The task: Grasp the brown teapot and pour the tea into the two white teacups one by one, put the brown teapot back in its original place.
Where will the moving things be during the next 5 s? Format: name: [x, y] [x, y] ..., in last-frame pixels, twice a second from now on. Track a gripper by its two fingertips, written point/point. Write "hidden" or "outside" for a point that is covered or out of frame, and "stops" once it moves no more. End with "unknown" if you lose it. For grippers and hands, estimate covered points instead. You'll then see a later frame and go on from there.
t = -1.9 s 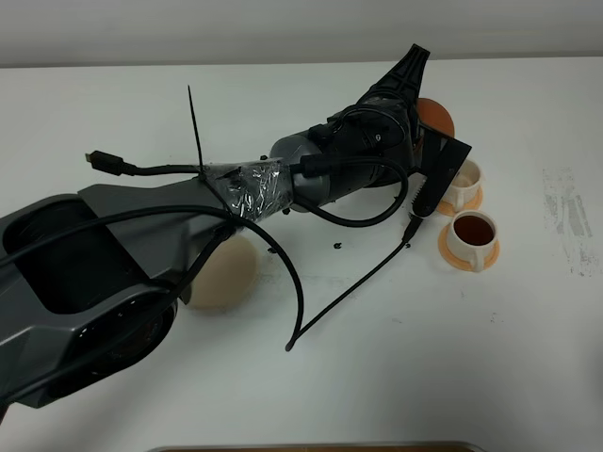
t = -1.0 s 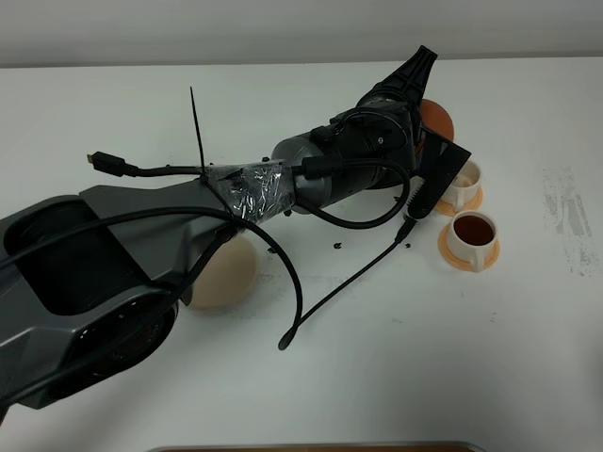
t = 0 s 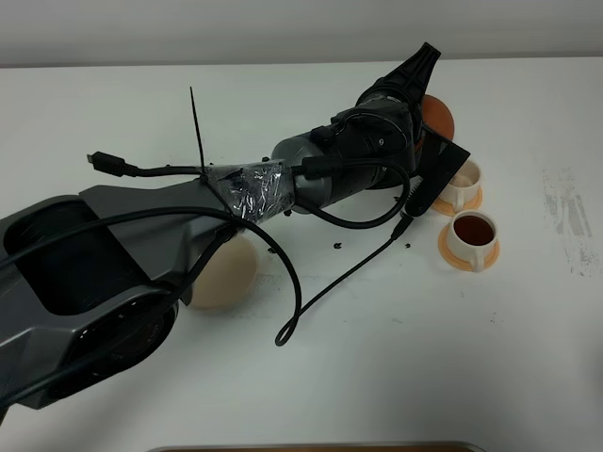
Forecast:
brown teapot: [421, 126] [431, 121] [436, 119] [436, 116] [435, 114] [434, 112] [436, 108] [439, 104] stops
black robot gripper: [386, 130]/[394, 137] [395, 121]/[402, 129] [399, 116]/[407, 124] [400, 112]/[407, 120] [399, 108]/[406, 117] [398, 104]/[404, 113] [400, 99]/[407, 108] [402, 94]/[409, 103] [404, 92]/[411, 101] stops

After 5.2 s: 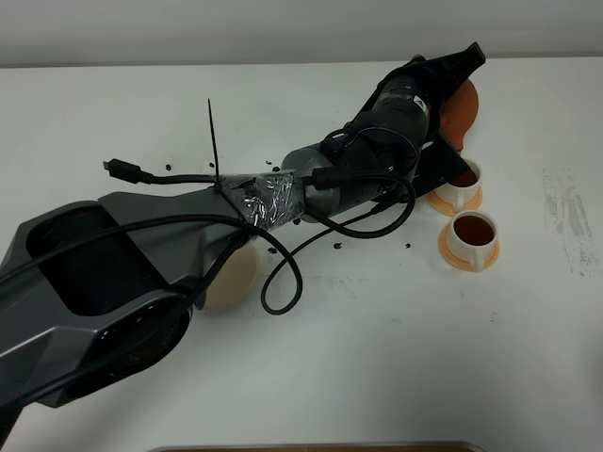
brown teapot: [444, 105] [444, 107] [445, 107] [446, 106] [446, 89] [399, 95] [366, 131] [363, 161] [355, 186] [294, 204] [232, 223]
black robot gripper: [408, 90]/[415, 99] [410, 91]/[416, 100] [410, 93]/[416, 101] [410, 96]/[416, 105] [409, 90]/[416, 98] [365, 112]/[374, 118] [334, 155]/[343, 161] [332, 186]/[341, 192] [324, 211]/[334, 218] [261, 232]/[271, 238] [197, 252]/[207, 259]

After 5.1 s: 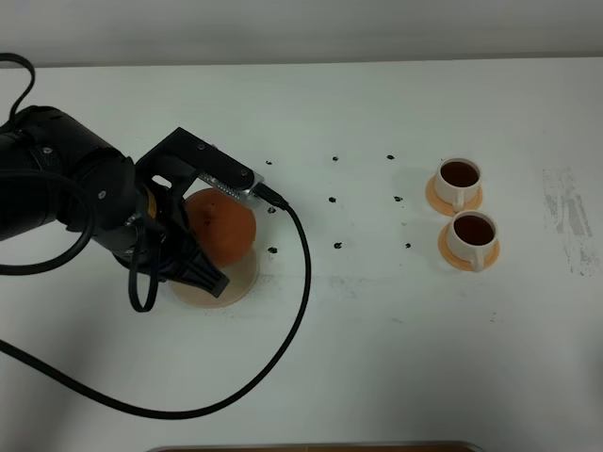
brown teapot: [218, 227] [196, 239] [194, 246] [197, 251] stops
black robot gripper: [182, 257]/[192, 264] [160, 270]/[170, 276] [158, 276]/[168, 283] [161, 281]/[172, 287] [160, 274]/[173, 284] [145, 230]/[166, 257] outside outside outside outside outside

